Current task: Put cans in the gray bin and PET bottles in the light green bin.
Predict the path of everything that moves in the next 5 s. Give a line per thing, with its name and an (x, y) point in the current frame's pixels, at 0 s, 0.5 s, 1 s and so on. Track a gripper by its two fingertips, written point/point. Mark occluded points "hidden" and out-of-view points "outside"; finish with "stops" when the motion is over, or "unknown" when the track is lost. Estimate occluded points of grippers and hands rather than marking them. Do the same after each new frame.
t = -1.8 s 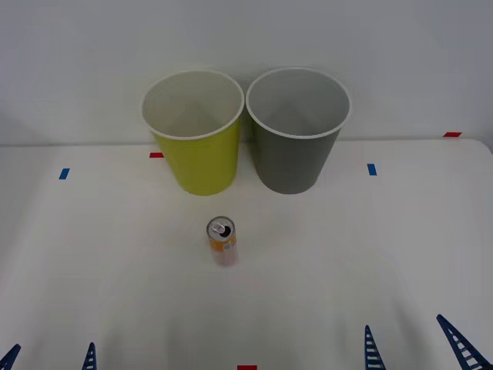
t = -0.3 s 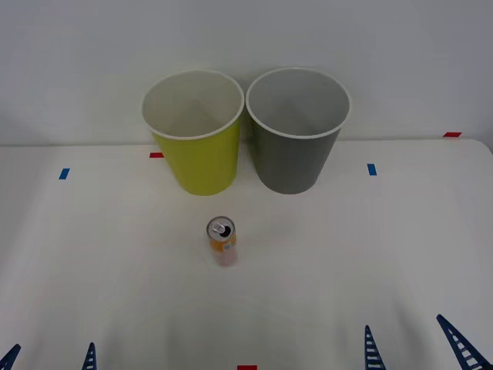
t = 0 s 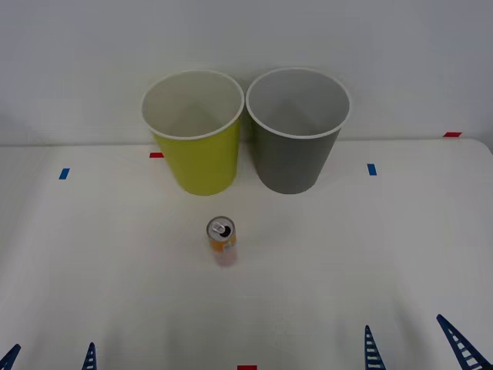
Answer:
orange and pink can: (223, 241) (223, 241) (223, 241) (223, 241) (223, 241) (223, 241) (223, 241) (223, 241) (222, 242) (221, 239) (211, 225)
robot's left gripper: (89, 347)/(21, 348) (89, 347)/(21, 348) (96, 352)/(30, 347) (137, 333)/(85, 302) (182, 302)/(137, 269) (218, 276)/(176, 247) (237, 262)/(195, 234) (253, 241)/(211, 215) (238, 230)/(227, 223) (232, 226)/(231, 226) (220, 212)/(219, 211)

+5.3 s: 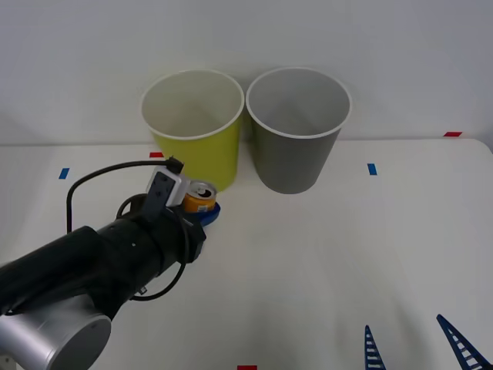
orange and pink can: (200, 214) (208, 151) (236, 96) (263, 77) (289, 59) (312, 47) (303, 117) hidden hidden hidden hidden
robot's left gripper: (209, 200)/(208, 199) (219, 137)/(218, 136) (252, 76)/(250, 76) (294, 37)/(293, 36) (322, 22)/(320, 21) (325, 24)/(324, 23) (339, 30)/(301, 15) (319, 40)/(267, 14) (244, 116)/(195, 89) (196, 183)/(144, 158) (181, 196)/(126, 183)

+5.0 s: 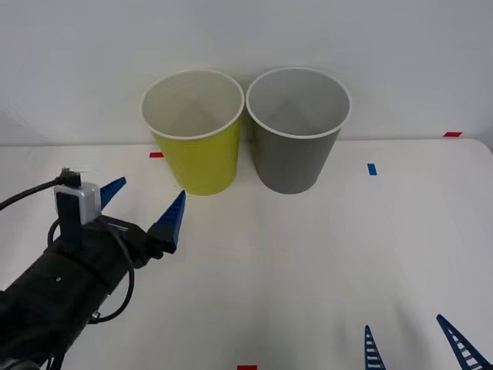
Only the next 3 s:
robot's left gripper: (181, 196)/(126, 183) (175, 233)/(122, 219) (153, 301)/(94, 284) (128, 349)/(62, 337) (123, 357)/(58, 345) stops

